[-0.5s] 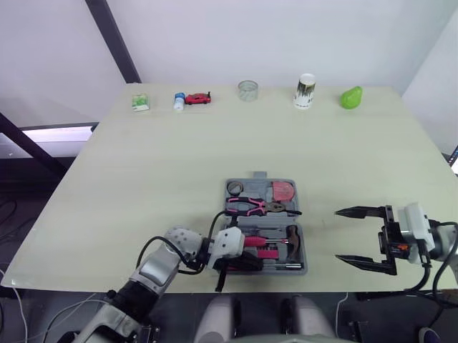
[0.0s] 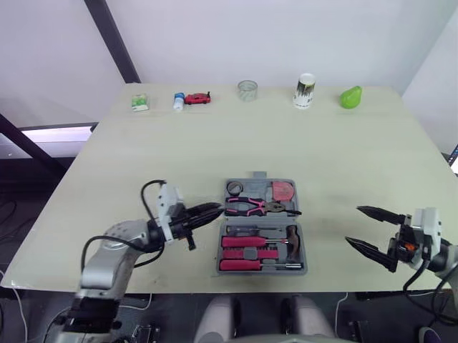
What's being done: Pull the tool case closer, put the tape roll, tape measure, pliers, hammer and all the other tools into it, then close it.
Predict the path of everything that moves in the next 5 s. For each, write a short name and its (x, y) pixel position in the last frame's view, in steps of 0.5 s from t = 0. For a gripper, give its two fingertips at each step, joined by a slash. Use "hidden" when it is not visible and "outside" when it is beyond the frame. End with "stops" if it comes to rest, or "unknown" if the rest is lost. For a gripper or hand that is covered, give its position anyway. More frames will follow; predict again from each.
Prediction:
grey tool case: (262, 227) (262, 227) (262, 227) (262, 227) (262, 227) (262, 227) (264, 228) (266, 229) (268, 230) (271, 236) (270, 239)
left gripper: (221, 204)/(225, 209) (184, 210)/(197, 221) (148, 216)/(169, 233) (175, 214)/(187, 224) (211, 212)/(211, 214) (215, 217)/(216, 219) (221, 219)/(222, 221) (227, 221)/(227, 223) (233, 223)/(233, 224) (235, 228)/(235, 229) (234, 231)/(234, 232)
right gripper: (356, 207)/(345, 237) (381, 215)/(365, 240) (406, 223)/(385, 242) (365, 218)/(353, 229) (316, 212)/(314, 215) (302, 218)/(301, 220) (300, 220)/(299, 222) (301, 222)/(300, 223) (301, 223)/(301, 224) (303, 228)/(303, 229) (302, 230)/(302, 231)

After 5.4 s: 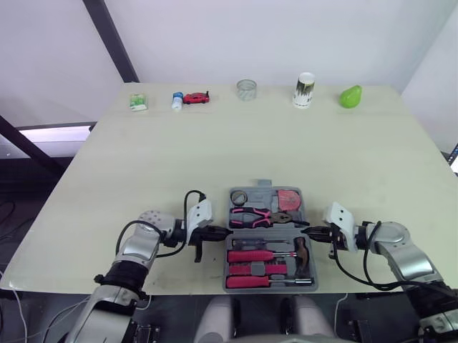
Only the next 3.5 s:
grey tool case: (268, 239) (267, 239) (266, 239) (266, 239) (266, 239) (266, 239) (265, 237) (266, 252)
left gripper: (233, 232)/(233, 233) (232, 232)/(232, 233) (230, 232)/(230, 233) (239, 246)/(239, 248) (248, 261)/(247, 263) (253, 269)/(252, 272) (250, 269)/(249, 272) (203, 265)/(203, 268)
right gripper: (301, 230)/(301, 232) (300, 231)/(300, 232) (298, 230)/(298, 232) (295, 219)/(295, 220) (292, 207)/(293, 209) (283, 199)/(284, 200) (283, 186)/(285, 188) (305, 217)/(296, 202)

